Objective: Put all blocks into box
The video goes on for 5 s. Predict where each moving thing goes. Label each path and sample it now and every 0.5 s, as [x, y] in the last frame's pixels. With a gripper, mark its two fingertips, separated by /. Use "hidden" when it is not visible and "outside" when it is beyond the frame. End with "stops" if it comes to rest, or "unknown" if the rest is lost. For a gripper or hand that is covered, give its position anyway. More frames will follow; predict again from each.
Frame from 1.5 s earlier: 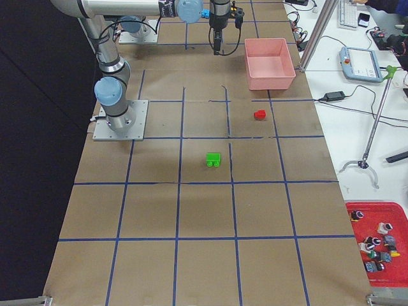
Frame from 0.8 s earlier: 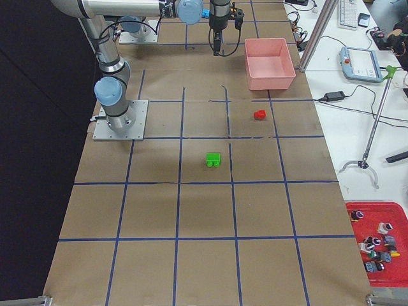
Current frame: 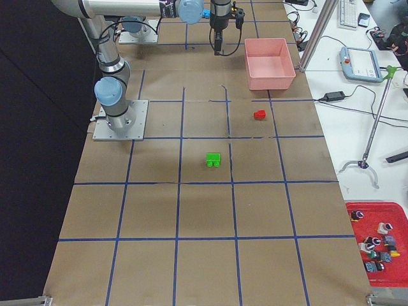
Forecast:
robot's left gripper: outside outside outside outside outside/[207, 1] [212, 6]/[209, 11] [210, 12]/[207, 17] [208, 13]/[205, 17] [208, 14]/[205, 19] [207, 13]/[204, 17] [216, 2]/[214, 6]
robot's right gripper: [217, 41]/[217, 55] [217, 43]/[217, 57] [216, 44]/[215, 58] [220, 50]/[222, 64] [222, 78]/[227, 93] [221, 114]/[227, 130] [222, 137]/[226, 153] [218, 150]/[221, 166] [215, 151]/[217, 167] [212, 152]/[214, 168] [212, 153]/[214, 169]

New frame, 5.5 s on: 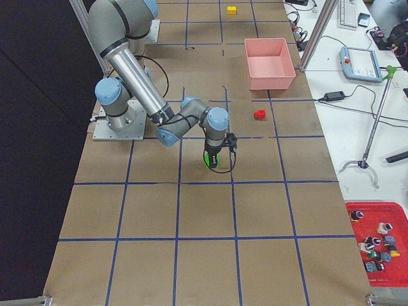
green block: [212, 160] [217, 158] [231, 142] [250, 118] [260, 95] [265, 72] [269, 54] [271, 46] [260, 60] [254, 67] [253, 66]
blue block: hidden [264, 18] [265, 26] [267, 39] [267, 50] [266, 59] [265, 66] stops
robot's left gripper: outside [259, 8]/[261, 13] [269, 33]/[272, 38] [268, 44]/[271, 49] [269, 39]/[275, 46] [269, 15]/[274, 21] outside/[262, 4] outside outside outside/[234, 5] [234, 5]/[234, 10]
robot's right gripper: [209, 157]/[211, 168] [212, 156]/[214, 166] [232, 144]/[236, 154] [251, 115]/[258, 124] [258, 99]/[267, 106] [266, 79]/[277, 84] [264, 49]/[274, 53] [266, 44]/[276, 47] [263, 43]/[279, 46] [262, 37]/[278, 41] [270, 53]/[287, 60]

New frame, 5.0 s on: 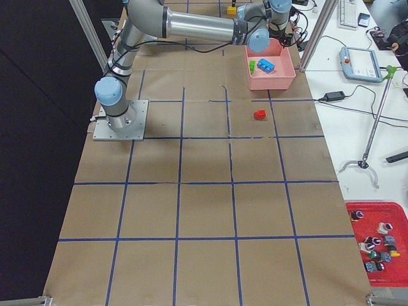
red block: [259, 115] [259, 115] [259, 115] [259, 115] [259, 115] [264, 108] [269, 101] [274, 94] [274, 77] [273, 58] [271, 49]
yellow block: [231, 10] [231, 10] hidden hidden hidden hidden [268, 34] [265, 39] [264, 44] [262, 49] [261, 53]
robot's left gripper: [234, 5]/[234, 10] [232, 8]/[232, 13] [232, 10]/[231, 13] [234, 6]/[234, 10] outside [261, 2]/[263, 6] [265, 30]/[268, 35] [264, 37]/[268, 44] [265, 24]/[269, 31] outside/[257, 5] outside
robot's right gripper: [271, 55]/[287, 63] [269, 79]/[276, 93] [262, 98]/[266, 111] [259, 108]/[262, 121] [259, 110]/[262, 121] [261, 111]/[262, 115] [269, 101]/[271, 106] [279, 89]/[281, 95] [287, 75]/[290, 80] [279, 46]/[283, 50] [272, 41]/[278, 46]

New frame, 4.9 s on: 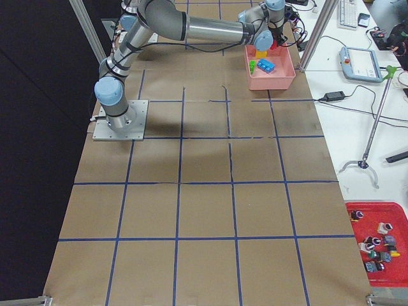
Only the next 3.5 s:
red block: [272, 45] [268, 61] [265, 78] stops
robot's right gripper: [274, 42]/[278, 45] [266, 40]/[277, 49] [251, 40]/[261, 52] [236, 31]/[242, 44] [226, 30]/[226, 44] [214, 35]/[212, 48] [202, 44]/[200, 57] [204, 46]/[201, 59]

